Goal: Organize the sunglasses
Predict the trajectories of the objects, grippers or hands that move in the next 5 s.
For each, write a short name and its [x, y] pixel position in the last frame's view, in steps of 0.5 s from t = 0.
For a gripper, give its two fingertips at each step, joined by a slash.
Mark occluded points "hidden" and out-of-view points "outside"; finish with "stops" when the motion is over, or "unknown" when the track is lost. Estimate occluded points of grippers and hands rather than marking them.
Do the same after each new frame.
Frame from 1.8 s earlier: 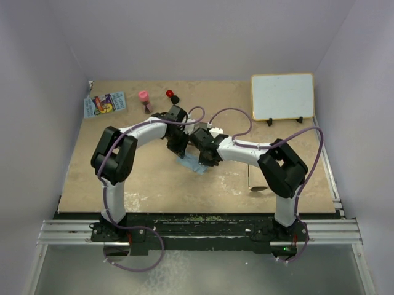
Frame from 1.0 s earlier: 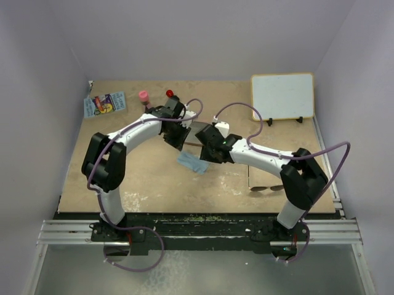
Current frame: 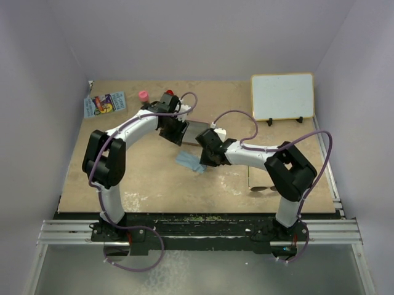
light blue cleaning cloth: [191, 162] [191, 162] [191, 162] [191, 162] [191, 162] [191, 162] [191, 162] [191, 160] [190, 156] [189, 152] [189, 150]
robot's left gripper: [173, 141]/[180, 145] [174, 144]/[182, 148] [173, 148]/[182, 153] [180, 149]/[189, 155] [181, 150]/[189, 155] [177, 149]/[186, 154] [178, 150]/[184, 154] [183, 157]/[183, 157] [182, 151]/[182, 151] [179, 144]/[179, 144] [180, 138]/[180, 138]
robot's right gripper: [203, 162]/[206, 163] [205, 163]/[205, 163] [205, 162]/[205, 162] [205, 162]/[205, 162] [205, 162]/[205, 162] [205, 163]/[205, 163] [205, 163]/[205, 163] [204, 162]/[204, 162] [201, 156]/[201, 156] [202, 151]/[202, 151] [205, 148]/[205, 148]

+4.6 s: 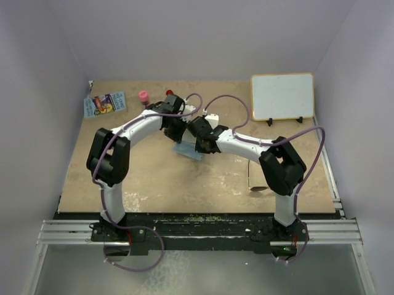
light blue cleaning cloth: [189, 151] [189, 150] [190, 150] [190, 148] [191, 144] [191, 142] [191, 140] [191, 137] stops
robot's left gripper: [180, 142]/[180, 142] [181, 134]/[181, 134] [180, 135]/[180, 135] [179, 144]/[179, 144] [181, 138]/[181, 138] [180, 134]/[180, 134] [181, 134]/[181, 134] [182, 130]/[182, 130] stops
robot's right gripper: [203, 149]/[203, 149] [205, 145]/[205, 145] [202, 145]/[202, 145] [205, 145]/[205, 145] [205, 141]/[205, 141] [204, 135]/[204, 135] [205, 134]/[205, 134] stops

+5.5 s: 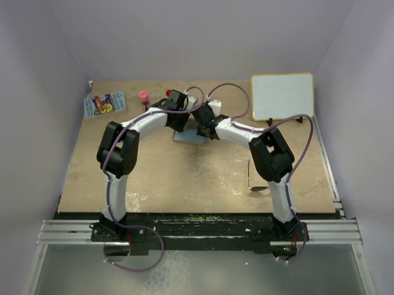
dark aviator sunglasses: [267, 183] [267, 183] [267, 183] [267, 183] [267, 183] [267, 183] [267, 183] [267, 183] [267, 183] [265, 179] [259, 174]
robot's left gripper: [180, 129]/[182, 130] [172, 124]/[181, 128] [161, 115]/[172, 120] [157, 123]/[169, 130] [157, 125]/[169, 132] [157, 126]/[169, 133] [158, 129]/[170, 135] stops
robot's right gripper: [203, 131]/[209, 132] [207, 131]/[214, 133] [231, 145]/[239, 148] [261, 177]/[269, 187] [266, 182]/[270, 197] [260, 180]/[266, 196] [268, 186]/[274, 202] [269, 180]/[273, 195] [268, 181]/[270, 190] [268, 181]/[269, 185] [266, 179]/[266, 179]

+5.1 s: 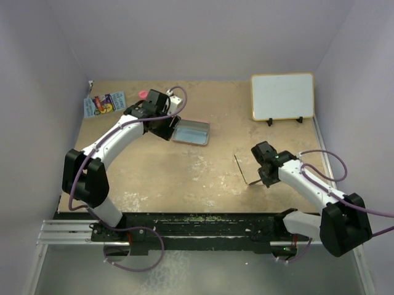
dark aviator sunglasses: [258, 173] [238, 162] [223, 144] [208, 125] [196, 125] [187, 132] [178, 137] [185, 144] [184, 148] [176, 143] [174, 140]
robot's left gripper: [158, 130]/[170, 137] [147, 124]/[159, 130] [150, 130]/[160, 138] [169, 136]/[176, 147] [169, 134]/[177, 144] [172, 131]/[180, 140] [170, 130]/[178, 140] [158, 118]/[169, 130] [151, 103]/[164, 113] [158, 116]/[170, 126] [162, 125]/[174, 133]
robot's right gripper: [266, 179]/[266, 179] [249, 166]/[249, 166] [231, 136]/[231, 136] [222, 125]/[222, 125] [208, 125]/[208, 125] [184, 134]/[184, 134] [182, 136]/[182, 136] [193, 144]/[193, 144] [190, 148]/[190, 148] [185, 141]/[185, 141] [176, 136]/[176, 136]

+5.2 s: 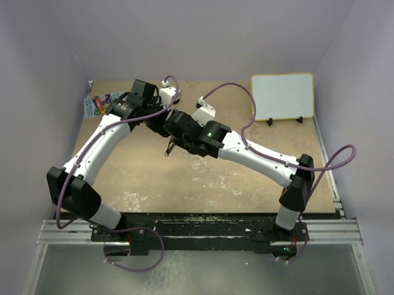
dark aviator sunglasses: [174, 139] [199, 169] [196, 177] [194, 184] [196, 185] [197, 185] [197, 185] [197, 185] [200, 185] stops
robot's left gripper: [163, 125]/[174, 133] [155, 118]/[168, 127] [154, 123]/[167, 132] [154, 128]/[166, 137] [157, 132]/[168, 141] [173, 155]/[181, 164] [181, 168]/[189, 178] [184, 171]/[192, 181] [188, 173]/[196, 182] [191, 172]/[200, 181] [192, 175]/[201, 184]
robot's right gripper: [179, 137]/[179, 137] [204, 165]/[204, 165] [200, 181]/[200, 181] [191, 180]/[198, 182] [189, 172]/[198, 175] [229, 148]/[241, 157] [249, 154]/[261, 164] [251, 154]/[263, 166] [257, 156]/[269, 168] stops

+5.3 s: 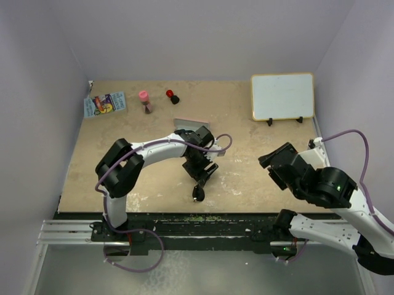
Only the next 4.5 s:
dark aviator sunglasses: [201, 186] [201, 186] [201, 185] [201, 184] [201, 184] [201, 184] [201, 184] [201, 184] [201, 182] [198, 176]
robot's left gripper: [194, 177]/[203, 186] [195, 178]/[203, 187] [198, 182]/[201, 184] [200, 174]/[201, 175] [197, 170]/[202, 177] [197, 174]/[202, 182] [198, 175]/[204, 183] [198, 176]/[203, 184] [202, 182]/[202, 182] [199, 172]/[199, 172]
robot's right gripper: [260, 158]/[271, 170] [262, 158]/[272, 170] [262, 158]/[272, 170] [263, 158]/[273, 170] [265, 158]/[274, 171] [266, 159]/[276, 171] [266, 159]/[276, 171] [267, 160]/[277, 172] stops

